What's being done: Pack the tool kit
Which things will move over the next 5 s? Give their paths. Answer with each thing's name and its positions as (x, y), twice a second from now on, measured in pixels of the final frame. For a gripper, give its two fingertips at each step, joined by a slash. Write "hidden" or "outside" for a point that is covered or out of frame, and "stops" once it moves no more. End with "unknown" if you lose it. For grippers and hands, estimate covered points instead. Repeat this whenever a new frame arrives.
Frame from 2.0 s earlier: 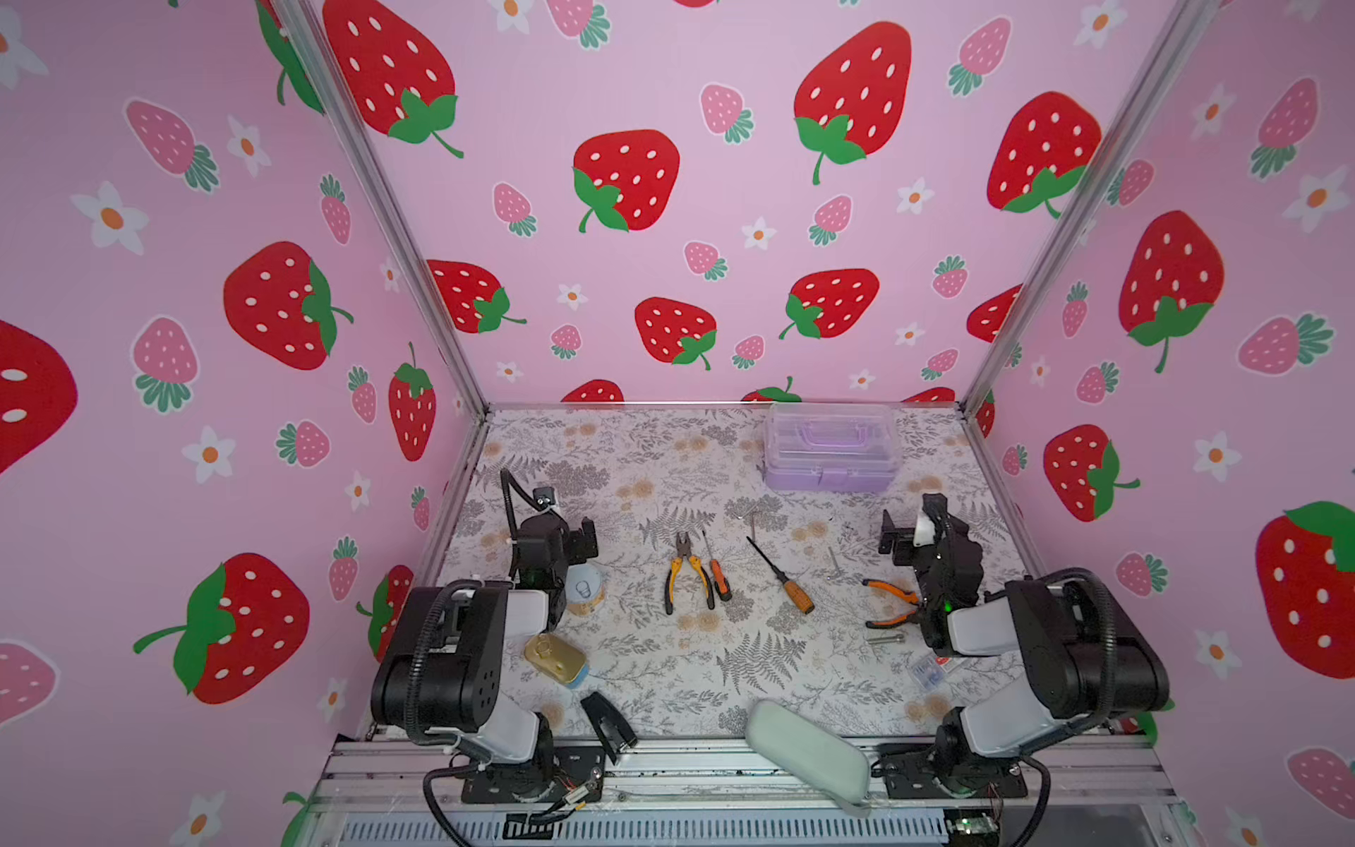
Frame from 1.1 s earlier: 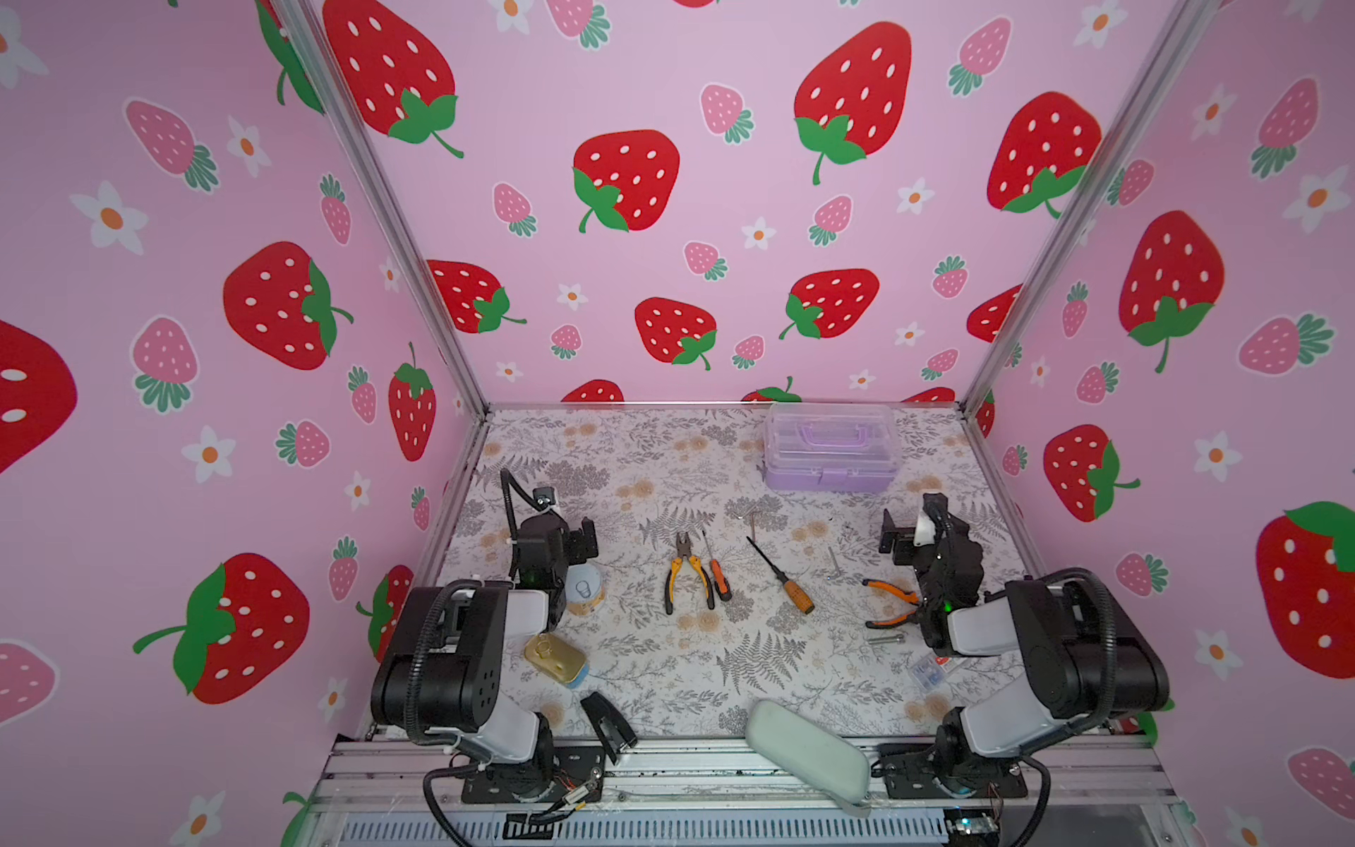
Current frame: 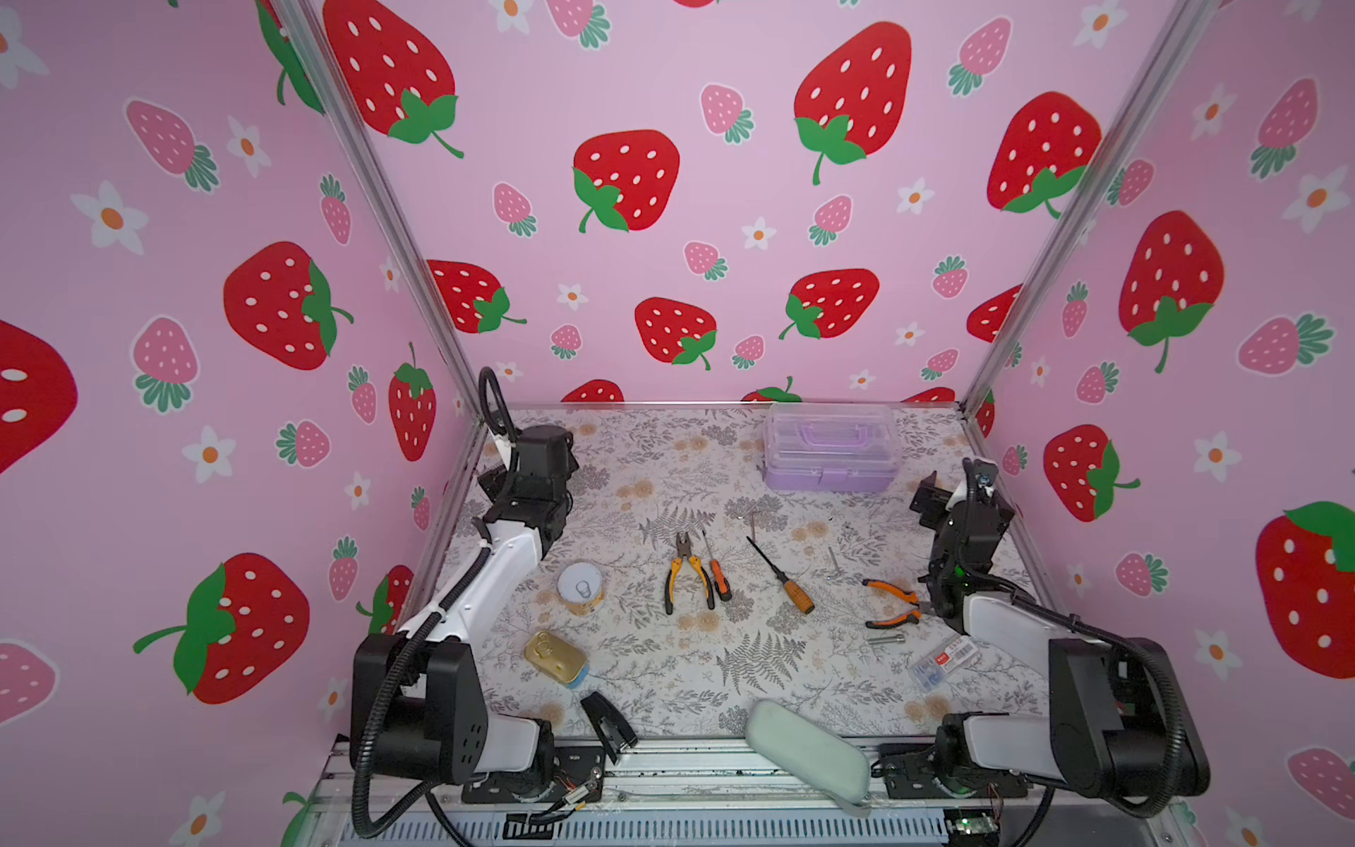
purple toolbox with clear lid: (830, 447) (830, 447) (829, 447) (810, 447) (737, 453) (737, 453) (737, 453) (735, 440) (730, 445) (721, 462) (713, 470)
robot's left gripper: (494, 472)/(542, 444) (561, 431)/(595, 413) (672, 416)/(712, 407) (695, 426)/(736, 419) (663, 410)/(704, 400) (659, 397)/(683, 391) (679, 400)/(700, 391) (684, 411)/(701, 401) (685, 431)/(699, 421) (680, 455)/(697, 447) (666, 472)/(700, 462)
robot's right gripper: (938, 470)/(992, 491) (945, 447)/(956, 451) (908, 401)/(934, 420) (851, 386)/(869, 397) (775, 396)/(795, 402) (832, 426)/(837, 427) (803, 477)/(803, 477) (785, 448)/(785, 448) (773, 451)/(773, 451) (755, 479)/(756, 479) (752, 480)/(753, 480)

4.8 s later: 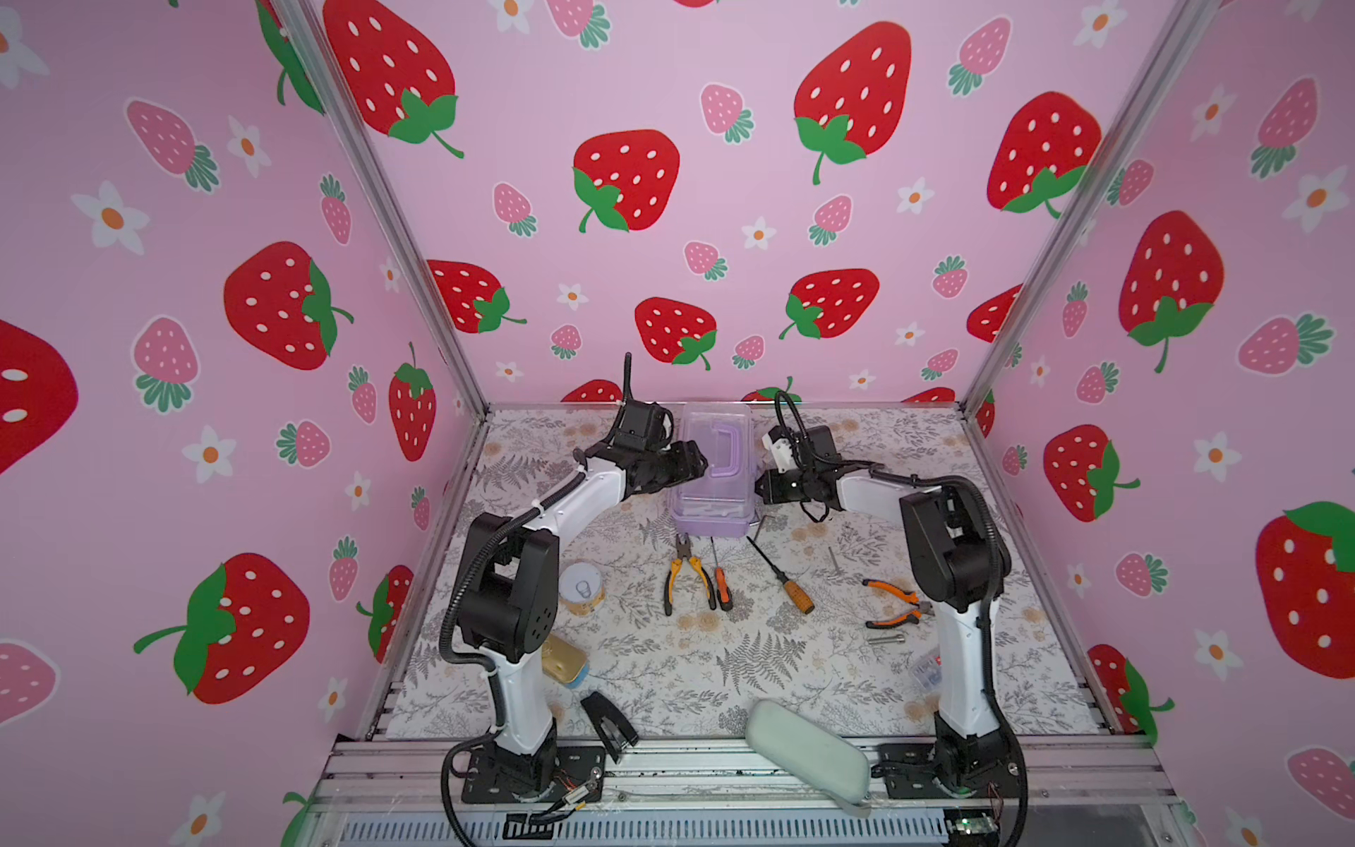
robot's left gripper: (676, 474)/(705, 463) (656, 423)/(701, 415) (665, 440)/(710, 443) (671, 448)/(713, 449) (675, 450)/(710, 450) stops
robot's right gripper: (751, 484)/(753, 484) (753, 476)/(759, 475) (752, 465)/(761, 466) (744, 462)/(756, 464) (744, 469)/(754, 472) (761, 478)/(771, 483) (749, 473)/(758, 479) (740, 472)/(745, 480) (741, 459)/(741, 470) stops

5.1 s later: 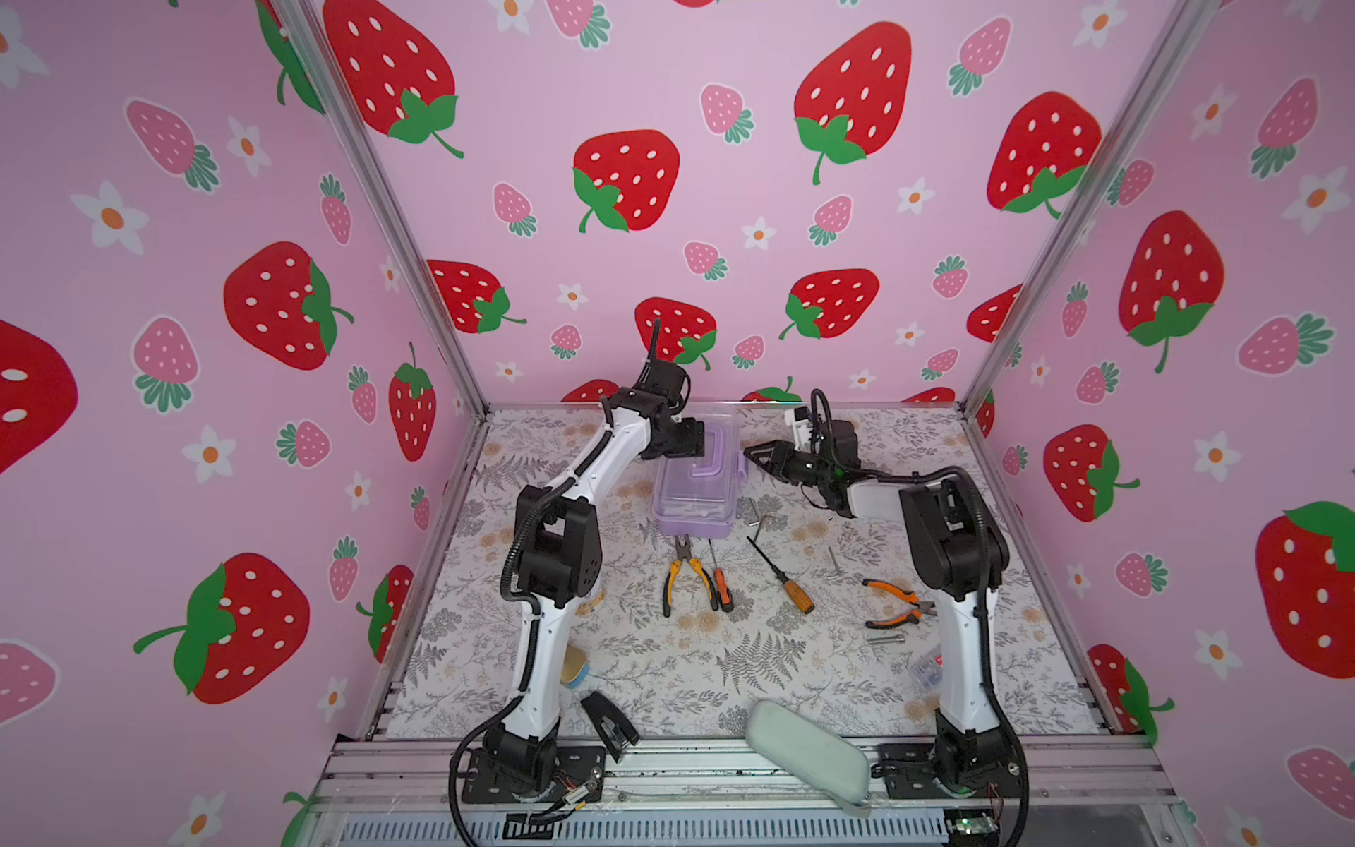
robot's left gripper: (669, 451)/(704, 449) (672, 452)/(706, 448) (669, 448)/(698, 435) (670, 446)/(698, 432) (646, 417)/(690, 404) (674, 448)/(724, 455) (665, 432)/(715, 442) (652, 438)/(697, 436) (668, 453)/(712, 453) (672, 449)/(707, 450) (663, 454)/(697, 449)
robot's right gripper: (746, 450)/(752, 455) (758, 454)/(766, 457) (747, 463)/(751, 464) (733, 456)/(734, 457) (724, 453)/(724, 453) (715, 435)/(716, 435) (742, 449)/(745, 450) (757, 452)/(769, 459) stops

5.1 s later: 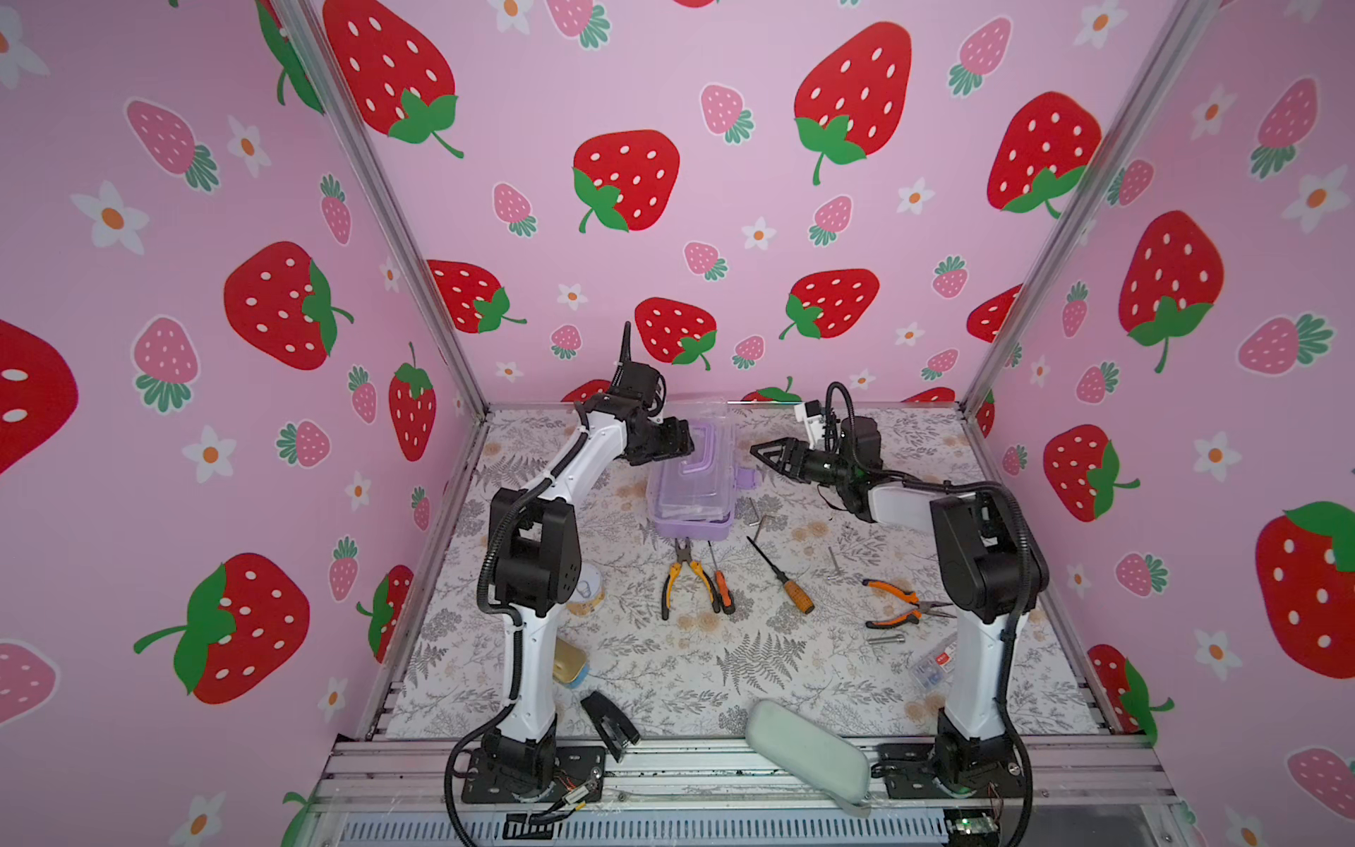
robot's left gripper: (661, 455)/(694, 448) (657, 455)/(687, 443) (658, 452)/(687, 439) (649, 430)/(697, 424) (687, 439)/(736, 457) (674, 448)/(721, 471) (677, 451)/(714, 471) (671, 448)/(695, 457) (657, 442)/(705, 456) (651, 450)/(698, 469) (638, 448)/(672, 458)
robot's right gripper: (753, 451)/(762, 457) (738, 451)/(738, 451) (714, 457)/(714, 457) (706, 456)/(706, 456) (698, 453)/(698, 453) (695, 451)/(695, 451) (695, 451)/(695, 451) (696, 452)/(696, 452) (697, 451)/(697, 451) stops

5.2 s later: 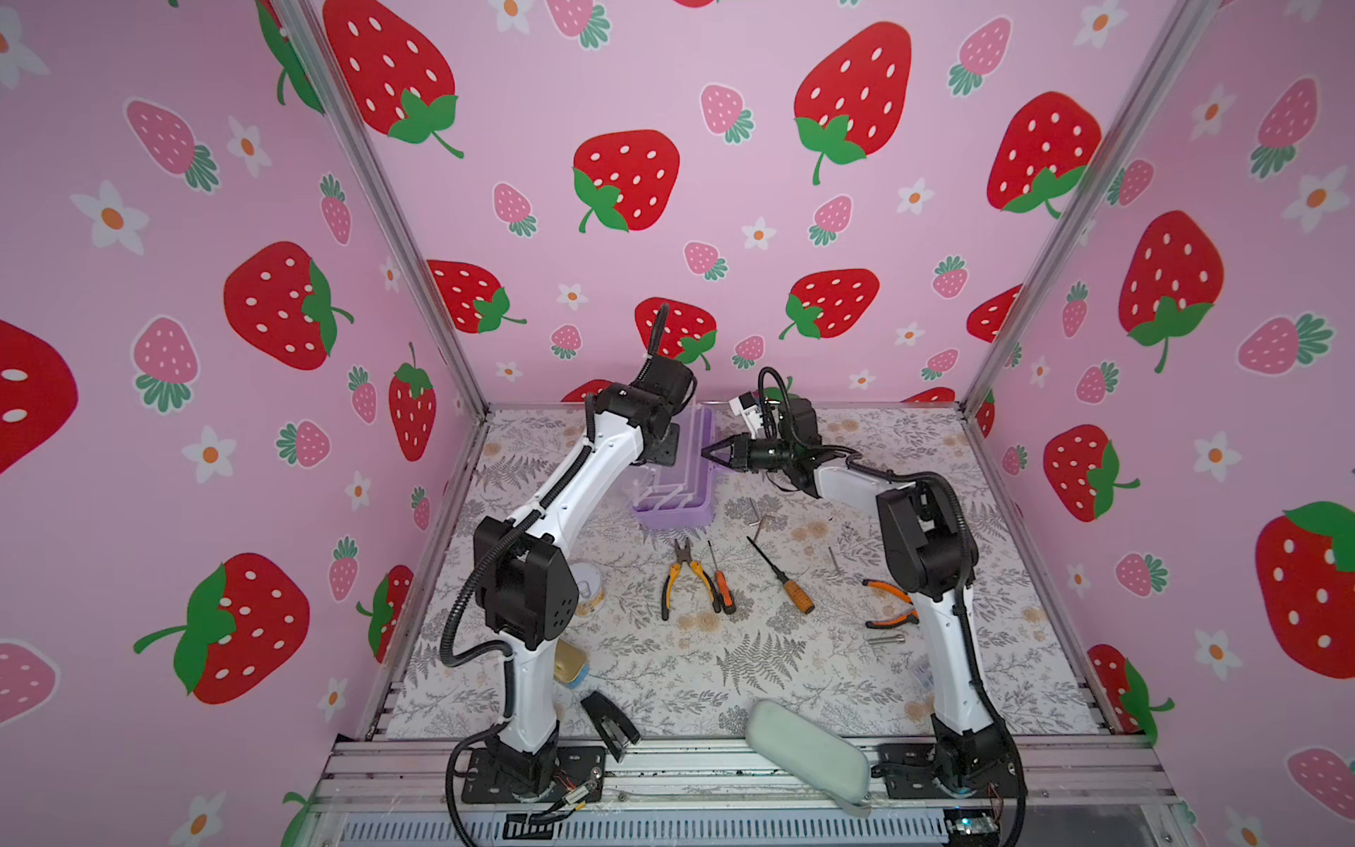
purple toolbox with clear lid: (677, 466) (677, 462) (663, 457) (666, 456) (657, 458) (645, 461) (636, 470) stops
robot's left gripper: (628, 445)/(661, 451) (605, 450)/(639, 445) (592, 477)/(620, 459) (596, 482)/(625, 457) (581, 497)/(610, 466) (568, 510)/(599, 476) (551, 506)/(585, 471) (567, 507)/(605, 477) (621, 524)/(667, 513) (635, 550)/(681, 542) (641, 558)/(686, 550)
robot's right gripper: (706, 453)/(706, 453) (719, 464)/(719, 464) (722, 461)/(722, 461) (728, 456)/(728, 456) (730, 453)/(730, 453) (733, 455)/(733, 455) (735, 463)/(735, 463) (725, 456)/(730, 456) (724, 567)/(744, 560) (711, 581)/(732, 573) (720, 576)/(735, 572)

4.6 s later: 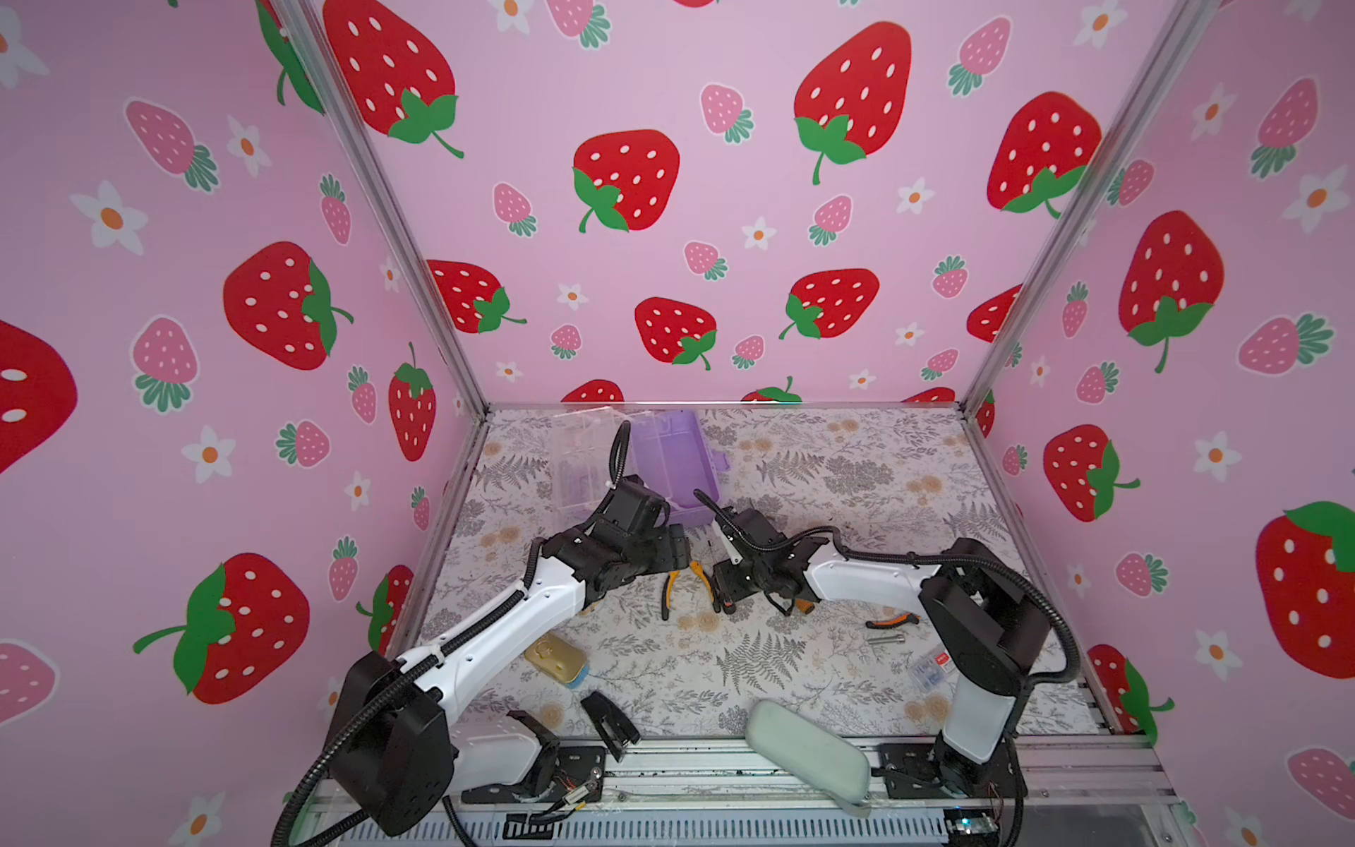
small orange and black screwdriver: (722, 584) (726, 582) (739, 570) (745, 523) (707, 479) (672, 463) (645, 474) (620, 483) stops
robot's left gripper: (638, 552)/(684, 545) (641, 558)/(686, 551) (638, 556)/(683, 548) (633, 547)/(679, 539) (626, 559)/(673, 551) (590, 569)/(639, 555) (553, 582)/(602, 558) (564, 585)/(611, 562) (625, 594)/(664, 587) (651, 593)/(688, 589) (660, 595)/(685, 592)
robot's right gripper: (712, 579)/(732, 572) (724, 574)/(733, 572) (735, 564)/(742, 562) (737, 520)/(743, 519) (698, 472)/(703, 472) (663, 452)/(668, 452) (635, 466)/(639, 466) (625, 461)/(637, 464) (703, 461)/(716, 460) (749, 525)/(761, 522) (723, 552)/(738, 546)

